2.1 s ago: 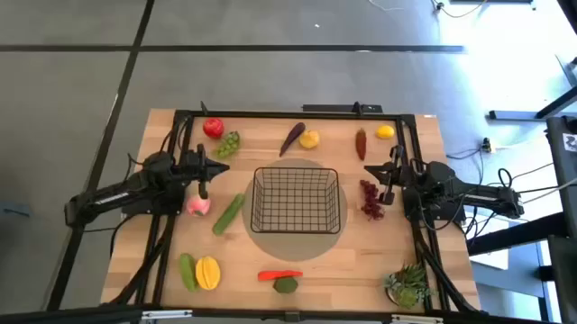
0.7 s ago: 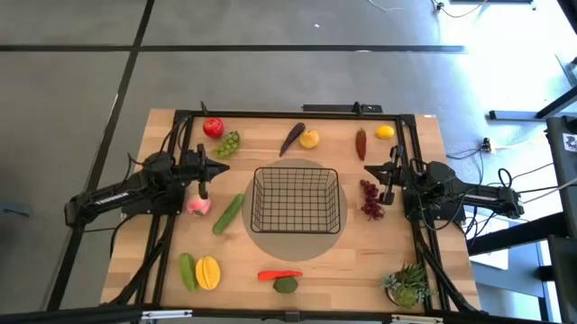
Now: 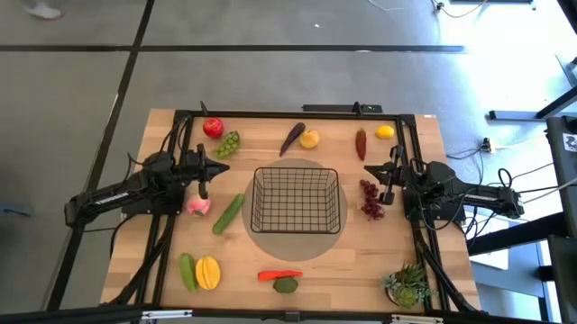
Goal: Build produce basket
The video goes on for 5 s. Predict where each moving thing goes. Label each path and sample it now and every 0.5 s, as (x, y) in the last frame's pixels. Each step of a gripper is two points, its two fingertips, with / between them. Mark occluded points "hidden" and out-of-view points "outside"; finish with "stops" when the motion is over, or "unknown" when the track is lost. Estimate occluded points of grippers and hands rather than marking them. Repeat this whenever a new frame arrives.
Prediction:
robot's left gripper: (230, 168)/(230, 168) (225, 163)/(225, 163) (225, 166)/(225, 166) (217, 188)/(217, 188) (215, 195)/(216, 195) (215, 191)/(218, 193) (216, 189)/(219, 191) (215, 191)/(218, 194) (215, 190)/(218, 194) (206, 212)/(209, 214) (197, 236)/(202, 237)

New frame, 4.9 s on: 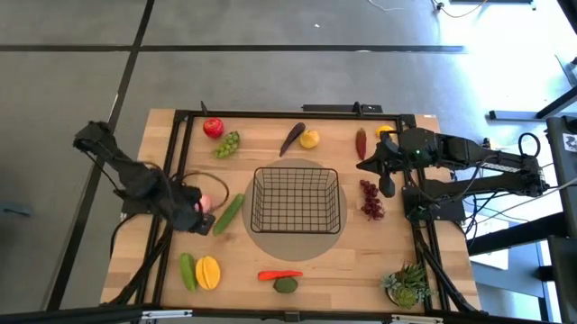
yellow star fruit: (207, 273) (207, 273) (208, 273) (211, 273) (212, 271) (216, 269) (230, 246) (250, 209) (267, 187) (279, 186) (275, 186)
robot's left gripper: (198, 232)/(202, 234) (201, 268)/(206, 268) (204, 271)/(209, 272) (207, 272)/(212, 273) (207, 273)/(208, 273) (211, 269)/(211, 269) (221, 260)/(221, 260) (230, 223)/(230, 223) (275, 176)/(275, 176) (277, 186)/(277, 186) (272, 190)/(272, 190)
robot's right gripper: (356, 167)/(356, 167) (355, 167)/(355, 167) (355, 166)/(355, 166) (355, 166)/(355, 166) (355, 166)/(355, 166) (356, 175)/(356, 175) (357, 180)/(357, 180) stops

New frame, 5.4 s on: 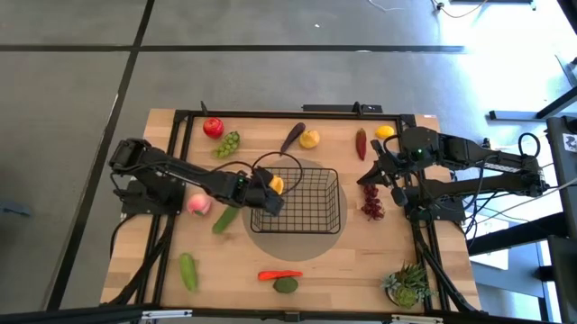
robot's left gripper: (272, 189)/(272, 189) (275, 194)/(276, 194) (274, 194)/(276, 196) (275, 191)/(278, 194) (285, 179)/(288, 183) (258, 180)/(262, 184) (235, 160)/(241, 161) (215, 121)/(220, 122) (211, 113)/(215, 113) (211, 119)/(216, 120) (208, 127)/(212, 128)
robot's right gripper: (357, 184)/(357, 183) (357, 183)/(357, 183) (357, 183)/(357, 183) (357, 183)/(357, 183) (362, 182)/(362, 182) (363, 181)/(363, 181) (362, 179)/(362, 179) (356, 169)/(356, 169) (352, 156)/(352, 156) (350, 150)/(350, 150) (350, 150)/(350, 149)

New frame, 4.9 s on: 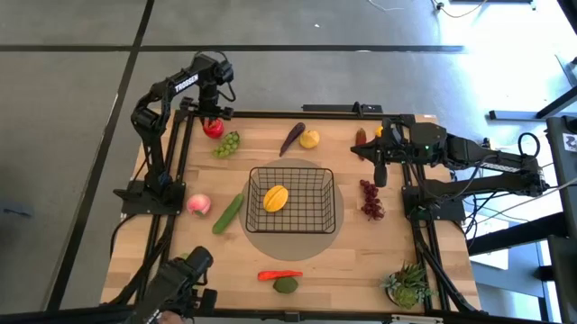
red pomegranate: (213, 128) (213, 128) (213, 128) (213, 128) (212, 131) (212, 131) (213, 126) (221, 129) (244, 144) (271, 186) (277, 217)
robot's left gripper: (206, 127)/(210, 128) (209, 123)/(213, 124) (209, 123)/(213, 124) (209, 123)/(213, 124) (208, 129)/(212, 130) (208, 129)/(211, 129) (210, 129)/(210, 129) (213, 122)/(213, 122) (235, 146)/(235, 146) (273, 195)/(273, 195) (268, 216)/(268, 216)
robot's right gripper: (350, 150)/(350, 149) (350, 149)/(350, 149) (350, 149)/(350, 149) (350, 149)/(350, 149) (350, 149)/(350, 149) (350, 149)/(350, 149) (350, 148)/(350, 148) (350, 148)/(350, 148) (350, 156)/(350, 156) (350, 161)/(350, 161) (350, 161)/(350, 161)

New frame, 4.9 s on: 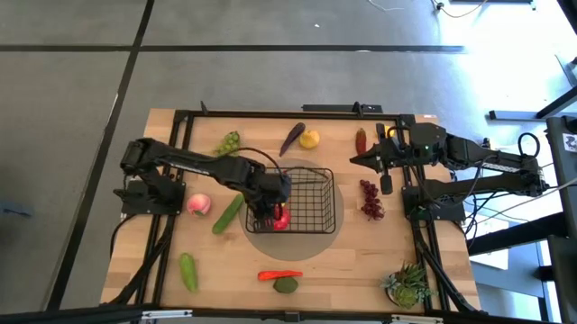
robot's left gripper: (270, 216)/(270, 216) (263, 219)/(263, 219) (264, 220)/(264, 220) (263, 221)/(264, 223) (265, 215)/(267, 220) (276, 184)/(279, 189) (261, 151)/(264, 156) (245, 129)/(249, 133) (240, 118)/(244, 122) (237, 113)/(241, 116) (237, 112)/(241, 116)
robot's right gripper: (350, 161)/(350, 161) (350, 161)/(350, 161) (350, 161)/(350, 161) (350, 161)/(350, 161) (350, 160)/(350, 160) (354, 147)/(354, 147) (334, 128)/(334, 128) (317, 123)/(319, 118) (311, 135)/(310, 129) stops

